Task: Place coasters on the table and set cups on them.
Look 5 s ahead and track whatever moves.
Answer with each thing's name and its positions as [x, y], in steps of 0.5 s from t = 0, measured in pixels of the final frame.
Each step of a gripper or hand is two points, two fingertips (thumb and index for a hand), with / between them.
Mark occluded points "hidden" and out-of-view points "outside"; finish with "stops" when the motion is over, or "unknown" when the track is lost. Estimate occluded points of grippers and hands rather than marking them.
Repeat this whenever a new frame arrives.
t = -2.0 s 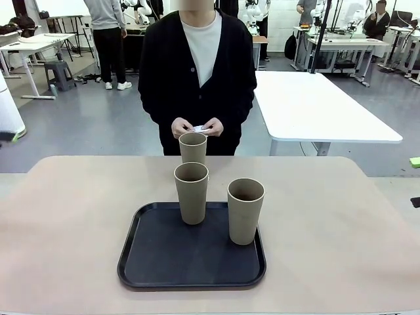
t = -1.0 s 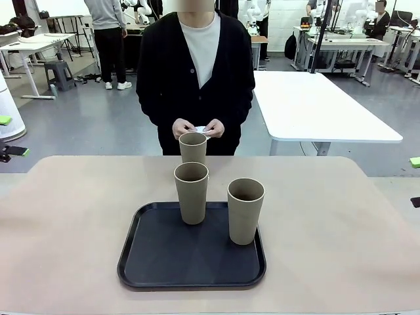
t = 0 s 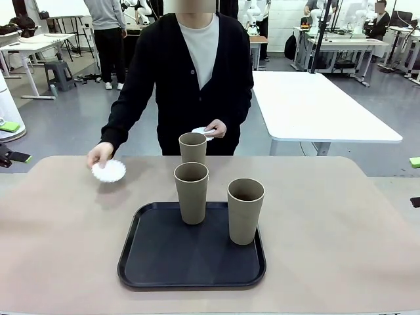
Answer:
white scalloped paper coaster: [109, 171] [103, 179] [98, 186] [96, 190] stops
white scalloped paper coaster: [203, 134] [200, 134] [197, 134] [189, 135] [187, 135] [189, 136] [197, 136] [200, 134] stops
hand on the left: [102, 167]/[91, 167] [131, 153]/[126, 157] [161, 140]/[160, 148] [183, 134]/[180, 138] [181, 136]/[179, 140] [182, 136]/[181, 140] [189, 133]/[186, 138] [193, 132]/[190, 136] stops
hand on the right: [205, 129]/[204, 135] [202, 130]/[203, 135] [200, 130]/[202, 135] [192, 131]/[194, 136] [190, 132]/[193, 136] [194, 133]/[196, 138] [203, 134]/[206, 140] [206, 134]/[208, 139] [207, 134]/[208, 138] stops
robot's left gripper: [16, 130]/[29, 159] [16, 130]/[29, 159] [16, 130]/[29, 159] [16, 130]/[29, 159] [16, 130]/[29, 159] [16, 130]/[29, 159] [16, 130]/[29, 159] [18, 130]/[30, 158] [64, 129]/[65, 137] [100, 147]/[101, 137] [125, 166]/[126, 150]

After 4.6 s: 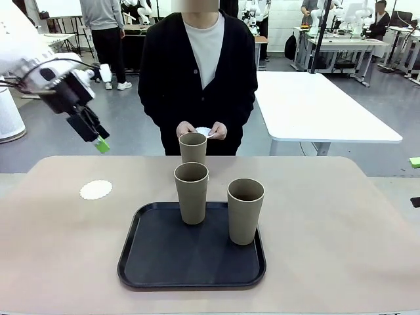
robot's left gripper: [107, 152]/[108, 139] [125, 166]/[125, 150] [124, 162]/[125, 147] [147, 156]/[149, 138] [135, 193]/[150, 172] [146, 188]/[155, 165] [151, 191]/[158, 169] [152, 190]/[159, 170] [160, 196]/[167, 178] [167, 205]/[175, 186] [175, 203]/[182, 185]

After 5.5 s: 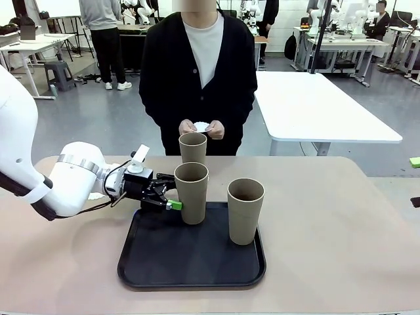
tall tan cup: [192, 192] [194, 193] [196, 193] [183, 179] [170, 165] [134, 129] [123, 122] [103, 127] [68, 134] [70, 133] [71, 135]
robot's left gripper: [182, 207]/[189, 189] [189, 210]/[196, 192] [197, 214]/[204, 195] [207, 208]/[209, 204] [188, 198]/[195, 182] [141, 147]/[149, 136] [135, 140]/[144, 131] [113, 148]/[119, 136] [75, 152]/[82, 141] [82, 152]/[90, 139] [80, 152]/[88, 140]

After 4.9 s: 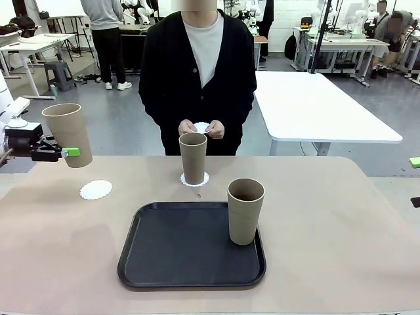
tall tan cup: [70, 134] [77, 142] [80, 150] [81, 160] [85, 164] [86, 165] stops
robot's left gripper: [80, 152]/[88, 140] [86, 158]/[94, 146] [95, 171]/[102, 157] [89, 178]/[97, 163] [94, 182]/[102, 168] [95, 183]/[103, 169] [96, 184]/[104, 170] [95, 184]/[104, 170] [94, 186]/[104, 171] [91, 187]/[101, 172] [85, 188]/[95, 173]

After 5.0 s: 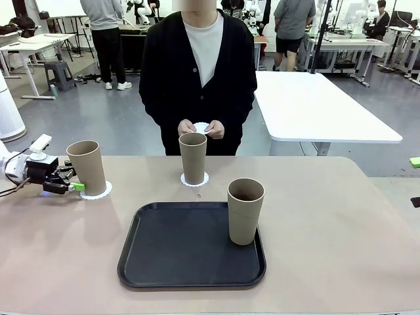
robot's left gripper: [85, 188]/[95, 173] [73, 191]/[84, 175] [37, 158]/[45, 141] [11, 159]/[24, 141] [11, 165]/[24, 148] [12, 164]/[23, 148] [21, 164]/[10, 159] [25, 166]/[16, 166] outside outside outside

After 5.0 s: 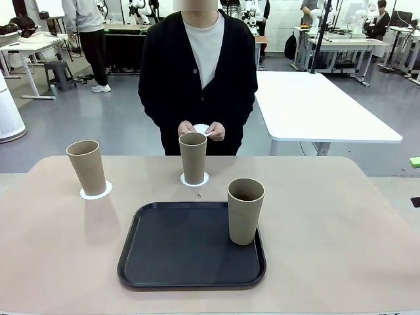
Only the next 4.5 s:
white scalloped paper coaster: [201, 131] [201, 132] [252, 159] [303, 186] stops
hand on the left: [195, 131]/[192, 134] [195, 130]/[192, 134] [192, 131]/[189, 136] [188, 133]/[185, 137] [190, 133]/[186, 138] [182, 138]/[182, 145] [180, 140]/[181, 148] [180, 140]/[180, 148] outside outside
hand on the right: [206, 132]/[209, 136] [206, 131]/[205, 135] [254, 158]/[261, 156] [302, 185]/[316, 178] [227, 139]/[228, 145] outside outside outside outside outside
robot's right gripper: [414, 202]/[411, 164] [414, 202]/[411, 164] [414, 202]/[411, 164] [414, 202]/[411, 164] [414, 202]/[411, 164] [391, 169]/[380, 142] [333, 160]/[326, 159] [333, 169]/[326, 177] [330, 166]/[326, 178] [297, 162]/[301, 188]

